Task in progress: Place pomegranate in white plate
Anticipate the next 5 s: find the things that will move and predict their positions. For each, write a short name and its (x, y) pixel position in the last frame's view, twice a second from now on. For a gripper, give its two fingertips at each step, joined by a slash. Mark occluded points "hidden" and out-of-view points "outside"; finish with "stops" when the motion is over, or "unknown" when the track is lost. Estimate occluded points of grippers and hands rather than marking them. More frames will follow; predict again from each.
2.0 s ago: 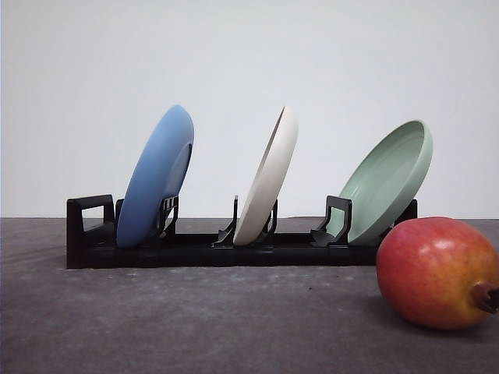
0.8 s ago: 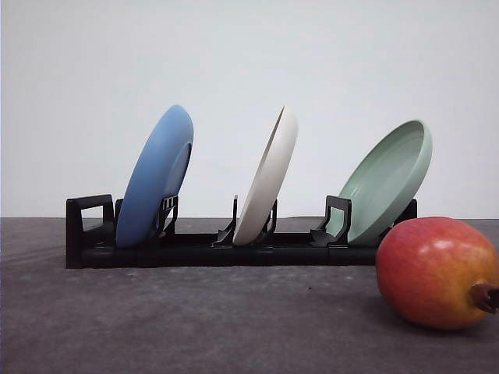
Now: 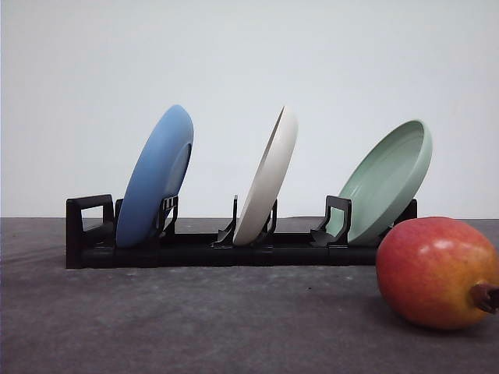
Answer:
white plate: (266, 176) (266, 176) (266, 176) (266, 176) (265, 170) (264, 111) (233, 43) (187, 97) (193, 228) (191, 316) (191, 316)
robot's left gripper: outside (174, 16)/outside (272, 78)/(311, 50) (281, 151)/(313, 139) (300, 142)/(300, 142) (304, 46)/(304, 46) outside (224, 61)/(224, 61) (240, 277)/(240, 277) (218, 284)/(263, 363) (173, 100)/(235, 103)

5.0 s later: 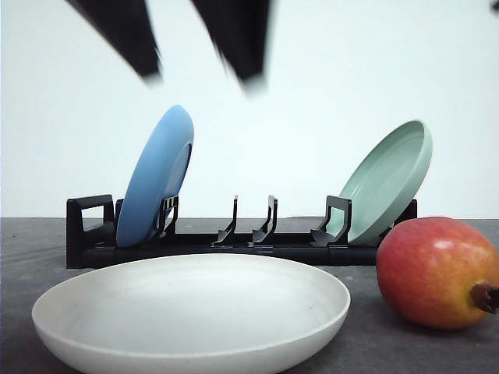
red pomegranate: (439, 273) (439, 273) (439, 273) (414, 271) (287, 262) (222, 265) (212, 270) stops
robot's left gripper: (173, 100)/(235, 103) outside outside outside outside outside outside outside outside outside outside
robot's right gripper: outside (404, 114)/(464, 157) (377, 232)/(440, 253) (388, 277)/(431, 289) (261, 224)/(305, 239) (161, 278)/(216, 288) (143, 263)/(225, 280) outside/(360, 39) outside outside outside

